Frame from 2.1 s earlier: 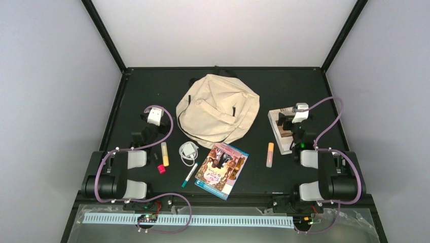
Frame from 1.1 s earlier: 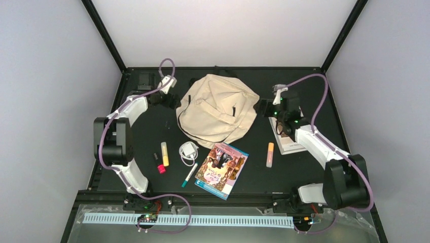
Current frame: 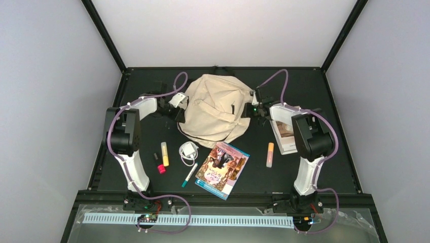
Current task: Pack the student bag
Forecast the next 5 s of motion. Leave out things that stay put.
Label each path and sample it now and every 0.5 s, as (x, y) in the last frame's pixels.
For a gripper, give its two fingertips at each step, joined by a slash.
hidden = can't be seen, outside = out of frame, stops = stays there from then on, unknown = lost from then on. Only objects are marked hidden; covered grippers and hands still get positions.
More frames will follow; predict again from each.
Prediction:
beige backpack: (216, 109) (208, 105) (203, 108) (203, 108) (203, 108) (205, 104) (204, 116) stops
robot's left gripper: (183, 113)/(189, 117) (192, 114)/(198, 125) (172, 74)/(185, 83) (172, 93)/(183, 98) (176, 96)/(176, 96) (175, 109)/(175, 109) (177, 120)/(177, 120) stops
robot's right gripper: (243, 107)/(250, 110) (226, 82)/(234, 85) (229, 94)/(245, 96) (225, 121)/(234, 122) (227, 101)/(227, 101) (230, 67)/(235, 68) (216, 97)/(226, 96) (187, 125)/(194, 122) (189, 126)/(195, 124) (192, 131)/(198, 128) (194, 130)/(199, 128)

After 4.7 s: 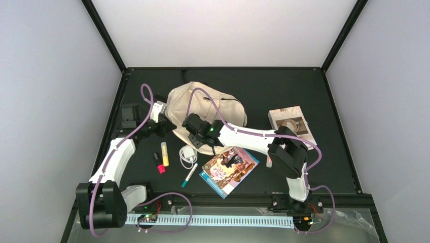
robot's left gripper: (177, 121)/(177, 121) (177, 121)/(177, 121) (179, 122)/(179, 122) (182, 125)/(182, 125) (181, 124)/(181, 124) (175, 122)/(175, 122) (167, 119)/(167, 119) (158, 118)/(163, 120) (174, 101)/(184, 117) (203, 126)/(205, 138) (206, 127)/(208, 134)
robot's right gripper: (195, 131)/(200, 129) (190, 130)/(196, 127) (190, 132)/(194, 130) (193, 134)/(193, 134) (201, 131)/(201, 131) (217, 133)/(217, 133) (231, 126)/(231, 126) (230, 118)/(230, 118) (223, 124)/(223, 124) (221, 126)/(221, 126) (224, 122)/(224, 122)

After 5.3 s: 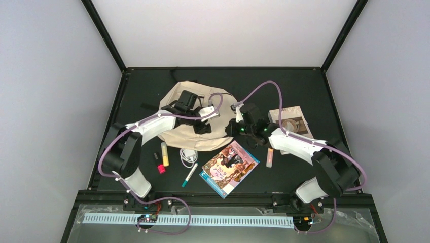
beige backpack: (198, 117) (199, 117) (199, 117) (200, 117) (201, 118) (203, 120) (205, 124) (204, 127) (204, 128) (204, 128) (208, 125)
robot's left gripper: (214, 119)/(216, 129) (221, 122)/(223, 132) (227, 130)/(228, 142) (229, 129)/(231, 139) (229, 132)/(229, 132) (219, 132)/(219, 132) (209, 135)/(209, 135) (206, 138)/(207, 149) (228, 125)/(228, 137) (229, 129)/(229, 129) (222, 106)/(222, 106)
robot's right gripper: (226, 120)/(226, 120) (232, 118)/(232, 118) (235, 120)/(235, 120) (234, 119)/(234, 119) (242, 111)/(242, 111) (250, 93)/(250, 93) (251, 90)/(251, 90) (247, 107)/(247, 107) (247, 105)/(247, 105) (246, 94)/(246, 94) (236, 72)/(236, 72)

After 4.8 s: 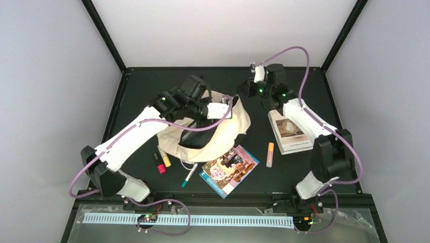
beige backpack: (205, 128) (212, 120) (214, 111) (215, 102) (217, 97) (216, 107) (215, 113) stops
thick cream paperback book: (290, 130) (290, 130) (290, 130) (290, 130) (290, 130) (290, 130) (290, 130) (288, 128) (284, 123) (281, 117) (279, 114)
robot's left gripper: (224, 119)/(224, 119) (218, 95)/(218, 95) (213, 78)/(213, 78) (219, 64)/(219, 64) (217, 55)/(217, 55) (213, 88)/(213, 88) (208, 91)/(208, 91) stops
robot's right gripper: (240, 79)/(240, 79) (228, 66)/(228, 66) (233, 65)/(236, 66) (243, 64)/(259, 65) (236, 97)/(251, 97) (249, 111)/(267, 114) (290, 114)/(305, 129) (299, 129)/(304, 143) (296, 132)/(297, 137) (294, 127)/(294, 127) (301, 110)/(301, 110)

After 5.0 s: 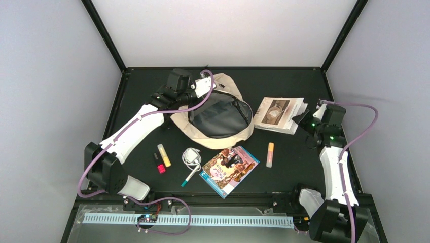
thick cream paperback book: (279, 115) (278, 116) (279, 124) (269, 122) (259, 120) (255, 121) (255, 121) (255, 121) (255, 121) (256, 120) (247, 118)
robot's left gripper: (209, 91)/(209, 91) (209, 91)/(209, 91) (209, 91)/(209, 91) (210, 91)/(210, 91) (201, 85)/(201, 85) stops
robot's right gripper: (301, 110)/(301, 110) (302, 106)/(302, 106) (303, 106)/(303, 106) (286, 106)/(286, 106) (262, 103)/(262, 103) (254, 103)/(256, 103) (246, 98)/(256, 100) (245, 88)/(269, 91) (245, 101)/(261, 101) (251, 100)/(259, 100) (268, 85)/(276, 88)

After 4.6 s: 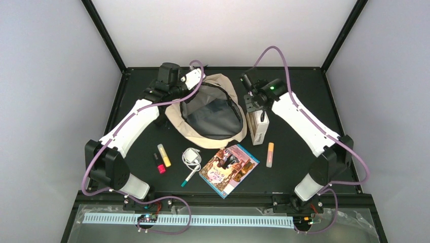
thick cream paperback book: (257, 118) (243, 118) (230, 117) (220, 109) (213, 108) (209, 112) (207, 116) (208, 120) (208, 123) hidden hidden
robot's left gripper: (199, 84)/(199, 84) (200, 83)/(200, 83) (205, 81)/(205, 81) (215, 85)/(215, 85) (216, 80)/(216, 80) (196, 68)/(196, 68) (192, 71)/(192, 71) (192, 82)/(192, 82) (188, 80)/(199, 93) (209, 113)/(209, 135) (209, 169)/(205, 180)
robot's right gripper: (253, 98)/(261, 98) (273, 88)/(279, 92) (253, 108)/(255, 114) (244, 98)/(245, 104) (217, 89)/(222, 100) (214, 92)/(230, 101) (232, 123)/(251, 126) (241, 144)/(251, 148) (241, 147)/(249, 151) stops

